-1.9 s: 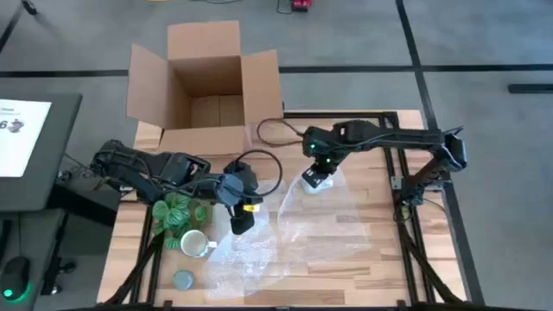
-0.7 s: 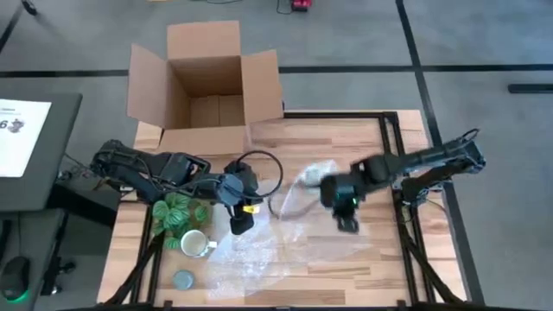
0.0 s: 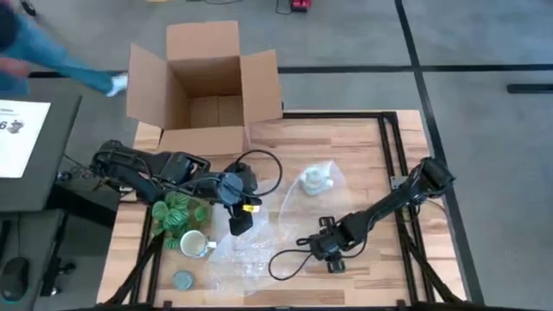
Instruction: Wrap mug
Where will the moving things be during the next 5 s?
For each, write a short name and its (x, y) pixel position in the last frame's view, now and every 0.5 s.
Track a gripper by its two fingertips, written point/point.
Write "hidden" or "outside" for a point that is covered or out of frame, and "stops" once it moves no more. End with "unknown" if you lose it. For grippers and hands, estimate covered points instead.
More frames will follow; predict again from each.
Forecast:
bubble wrap sheet: (321, 218) (323, 214) (318, 193) (312, 185) (315, 185) (318, 184) (316, 186) stops
left gripper: (234, 234)/(239, 234) (236, 233)/(241, 233) (234, 233)/(239, 233) (246, 230)/(251, 229) (272, 210)/(277, 209) (276, 199)/(281, 199) (291, 190)/(295, 190) (305, 181)/(309, 181) (304, 179)/(308, 179) (301, 185)/(305, 185) (293, 183)/(297, 183)
right gripper: (330, 272)/(344, 271) (332, 244)/(346, 248) (322, 197)/(330, 202) (310, 175)/(317, 181) (311, 173)/(318, 178) (324, 165)/(331, 171) (325, 178)/(334, 186) (326, 191)/(337, 201) (334, 196)/(342, 204) (333, 187)/(347, 197) (321, 187)/(334, 197)

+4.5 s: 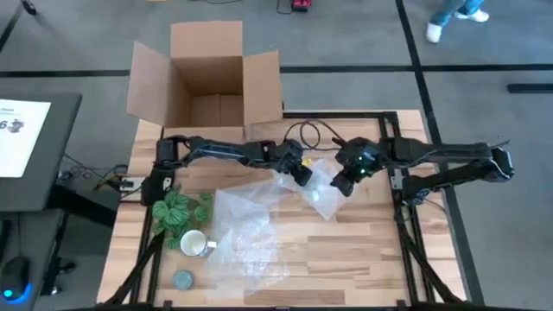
open cardboard box: (206, 92) (204, 93) (201, 93) (199, 93) stops
left gripper: (301, 185)/(305, 185) (293, 183)/(297, 183) (285, 181)/(289, 181) (276, 180)/(281, 179) (269, 177)/(273, 176) (265, 167)/(269, 166) (270, 159)/(274, 158) (267, 172)/(272, 171) (260, 178)/(265, 178) (257, 175)/(262, 175) (256, 168)/(262, 168)
right gripper: (333, 187)/(347, 197) (321, 187)/(334, 197) (308, 188)/(320, 196) (296, 189)/(306, 196) (307, 183)/(325, 195) (309, 185)/(328, 196) (300, 197)/(312, 202) (312, 192)/(325, 198) (332, 185)/(354, 197) (330, 188)/(354, 200) (315, 196)/(333, 203)

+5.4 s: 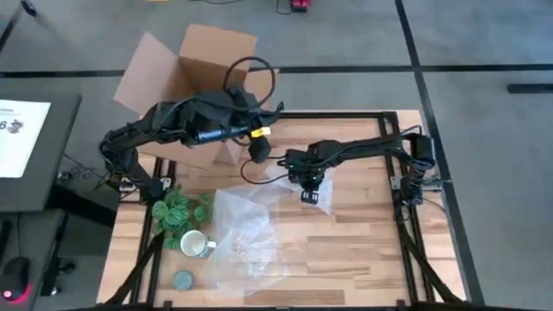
white mug: (312, 183) (314, 183) (316, 183) (319, 183) (323, 182) (324, 181) (327, 180) stops
bubble wrap sheet: (307, 183) (310, 184) (312, 184) (315, 182) (318, 180) (320, 180) (324, 180) (326, 181) stops
right gripper: (302, 201)/(315, 205) (304, 197)/(317, 201) (306, 193)/(319, 197) (310, 190)/(323, 194) (314, 190)/(327, 195) (312, 193)/(326, 198) (314, 191)/(328, 196) (318, 188)/(332, 193) (315, 188)/(329, 193) (315, 183)/(328, 189) (316, 181)/(330, 188)

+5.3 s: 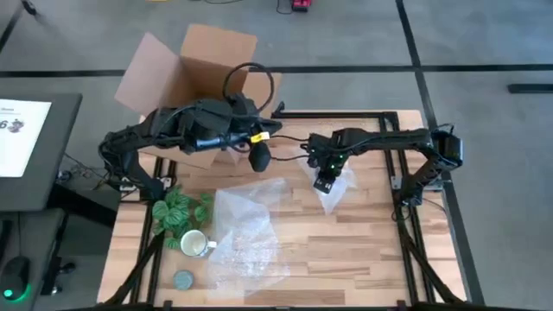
bubble wrap sheet: (329, 181) (330, 180) (330, 180) (330, 178) (331, 177) (330, 175) (328, 174) (327, 172) stops

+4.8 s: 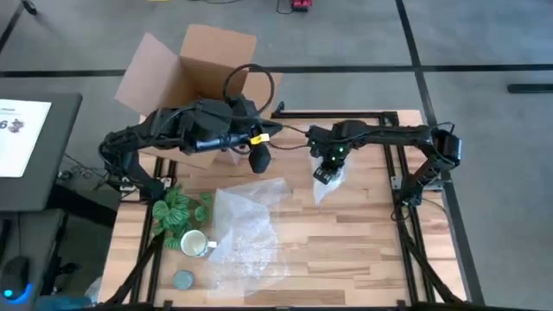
white mug: (329, 173) (329, 173) (328, 174) (328, 175) (328, 175) (330, 176) (334, 189) (337, 201) stops
bubble wrap sheet: (327, 169) (327, 168) (326, 168) (325, 169) (326, 168) (326, 170) (318, 187) (310, 197) (311, 196) stops
left gripper: (256, 173)/(261, 173) (255, 176)/(260, 176) (253, 181)/(258, 181) (245, 200)/(250, 200) (242, 206)/(247, 206) (245, 206)/(250, 206) (251, 198)/(256, 198) (251, 199)/(256, 199) (249, 219)/(255, 219) (250, 245)/(255, 245) (255, 259)/(261, 259)
right gripper: (314, 177)/(326, 185) (314, 180)/(326, 188) (314, 183)/(327, 191) (315, 175)/(327, 184) (311, 177)/(322, 186) (317, 185)/(330, 192) (331, 198)/(347, 199) (333, 199)/(350, 200) (327, 199)/(343, 202) (323, 204)/(338, 208) (324, 210)/(339, 213)

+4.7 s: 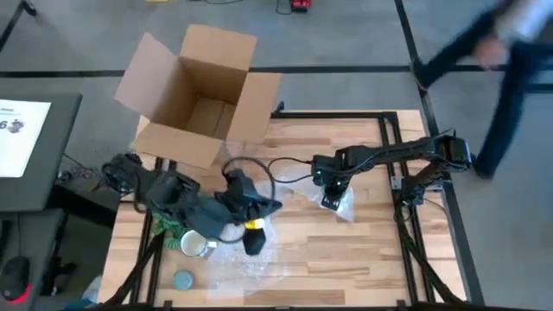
bubble wrap sheet: (316, 193) (313, 196) (312, 200) (313, 205) (314, 211) (312, 208) (309, 203) stops
left gripper: (251, 255)/(256, 255) (259, 262)/(264, 262) (264, 266)/(269, 266) (264, 267)/(269, 267) (264, 268)/(270, 268) (264, 271)/(269, 271) (263, 274)/(268, 274) stops
right gripper: (321, 206)/(336, 211) (326, 213)/(342, 215) (326, 217)/(342, 218) (319, 217)/(335, 219) (312, 216)/(328, 220) (316, 213)/(332, 218) (323, 210)/(339, 214) (308, 208)/(321, 215) (308, 219)/(322, 225) (314, 197)/(327, 206) (312, 215)/(326, 221)

